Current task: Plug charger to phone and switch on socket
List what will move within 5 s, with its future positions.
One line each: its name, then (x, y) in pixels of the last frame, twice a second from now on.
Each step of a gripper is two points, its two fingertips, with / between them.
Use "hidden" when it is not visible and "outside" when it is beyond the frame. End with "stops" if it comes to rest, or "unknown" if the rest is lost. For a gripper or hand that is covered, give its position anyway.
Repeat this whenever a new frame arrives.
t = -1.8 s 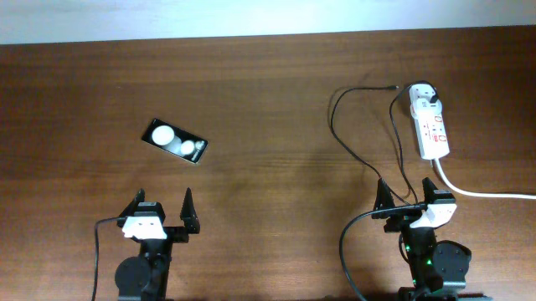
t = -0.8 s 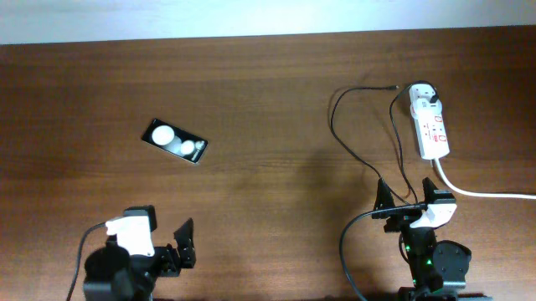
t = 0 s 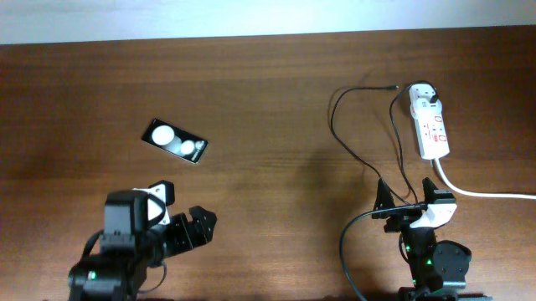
black smartphone: (175, 140) (175, 140) (175, 140) (175, 140) (175, 140) (175, 140) (175, 140) (179, 141) (187, 142) (193, 143) (191, 140)
robot's left gripper: (181, 230)/(215, 218) (163, 205)/(200, 182) (147, 159)/(185, 136) (150, 155)/(182, 127) (162, 152)/(188, 124) (168, 149)/(189, 119) (168, 156)/(189, 127) (168, 154)/(184, 134) (179, 151)/(209, 136) (183, 147)/(208, 136) (185, 149)/(209, 138)

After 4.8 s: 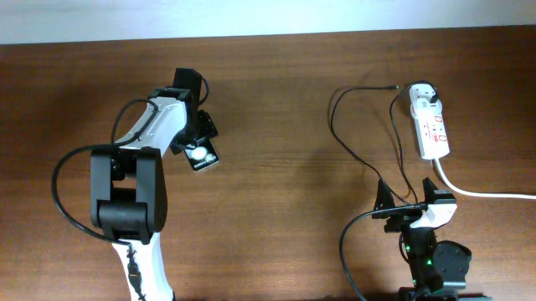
black smartphone: (193, 142) (188, 136) (168, 150) (145, 200) (164, 212) (170, 192) (173, 184) (176, 176) (178, 168) stops
robot's left gripper: (184, 147)/(208, 136) (175, 138)/(201, 125) (151, 160)/(182, 144) (129, 212)/(163, 193) (149, 223)/(179, 202) (158, 207)/(180, 181) (168, 201)/(189, 173) (169, 189)/(189, 161) (170, 184)/(186, 154) stops
robot's right gripper: (383, 180)/(425, 180) (383, 180)/(425, 180) (383, 180)/(425, 180) (383, 180)/(425, 180) (383, 180)/(425, 180) (355, 195)/(363, 197) (348, 201)/(355, 194) (254, 212)/(270, 198) (204, 200)/(219, 185) (192, 186)/(202, 177) (194, 179)/(197, 177)

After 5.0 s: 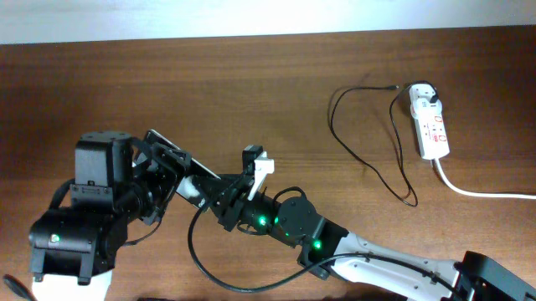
black smartphone: (178, 169) (177, 171) (183, 166) (186, 178) (188, 189) (189, 198) (190, 204) (189, 202) (187, 196) (176, 202) (174, 201)
robot's left gripper: (172, 186)/(187, 157) (168, 192)/(189, 154) (124, 264)/(154, 244) (149, 241)/(177, 224) (152, 241)/(180, 223) (166, 229)/(186, 205) (168, 226)/(186, 203) (174, 220)/(192, 200) (178, 213)/(189, 195) (178, 204)/(179, 198) (176, 200)/(176, 199)
robot's right gripper: (194, 179)/(197, 177) (195, 179)/(196, 179) (206, 170)/(206, 170) (212, 181)/(212, 181) (212, 183)/(212, 183) (211, 193)/(211, 193) (213, 199)/(213, 199) (213, 198)/(213, 199) (209, 193)/(210, 194) (200, 200)/(200, 201) (199, 199)/(200, 202)

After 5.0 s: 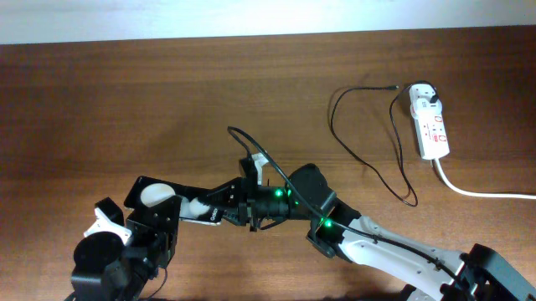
black smartphone: (174, 201) (179, 202) (229, 207) (246, 207) (242, 203) (242, 203) (242, 203) (242, 203) (242, 203) (244, 193) (246, 176)
black charger cable: (379, 136) (379, 136) (379, 136) (379, 136) (379, 136) (379, 140) (379, 144) (379, 149) (377, 162) (380, 169) (386, 173)
robot's left gripper: (176, 200)/(176, 199) (171, 198)/(171, 197) (227, 205)/(228, 204) (244, 203)/(245, 202) (240, 199)/(240, 199) stops
robot's right gripper: (199, 199)/(200, 202) (218, 184)/(238, 183) (297, 190)/(329, 201) (346, 166)/(384, 179) (341, 104)/(373, 114) (343, 91)/(356, 98) (337, 93)/(348, 98) (337, 121)/(337, 121) (323, 154)/(351, 153) (350, 132)/(367, 138) (351, 137)/(351, 137)

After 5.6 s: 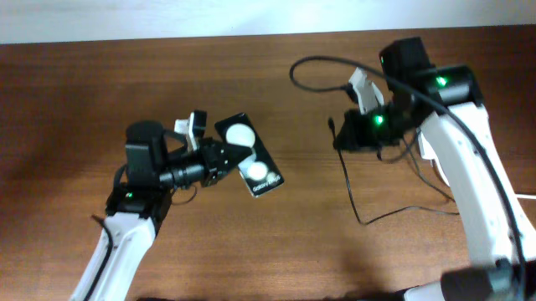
black smartphone: (250, 156) (254, 134) (247, 126) (245, 125) (245, 125) (246, 126) (246, 126) (246, 126) (244, 124) stops
black charger cable: (394, 177) (376, 195) (369, 199) (367, 199) (367, 199) (367, 199) (367, 199) (367, 199) (362, 198) (356, 197) (357, 199)
robot's left gripper: (249, 152)/(249, 152) (255, 125)/(255, 125) (245, 122)/(245, 121) stops
robot's right gripper: (336, 147)/(336, 146) (299, 194)/(299, 194) (299, 195)/(299, 195) (287, 194)/(288, 194) (286, 193)/(286, 192) (285, 193)/(285, 193) (285, 194)/(285, 194) (284, 195)/(284, 194) (280, 192)/(281, 191) (270, 185)/(273, 184) (271, 183)/(271, 183)

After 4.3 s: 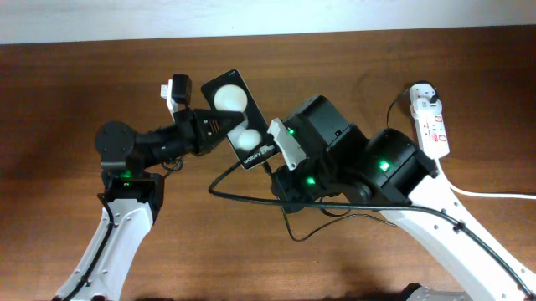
black smartphone: (240, 120) (243, 124) (240, 120) (264, 145) (287, 136) (288, 145) (288, 150) stops
black charger cable: (356, 196) (357, 199) (357, 198) (362, 204) (370, 201) stops
robot's left gripper: (242, 118)/(242, 118) (245, 123)/(245, 123) (245, 120)/(245, 120) (266, 143)/(266, 143) (289, 133)/(289, 133) (292, 143)/(292, 143) (280, 150)/(295, 147) (264, 145)/(293, 142) (180, 115)/(223, 112) (94, 183)/(161, 195) outside
robot's right gripper: (276, 188)/(276, 188) (271, 185)/(272, 184) (267, 177)/(271, 174) (342, 215)/(372, 181) (423, 270)/(463, 216) (426, 264)/(472, 216) (425, 269)/(473, 223) (426, 273)/(473, 228) (446, 242)/(508, 212) (448, 235)/(511, 205) (379, 186)/(435, 170)

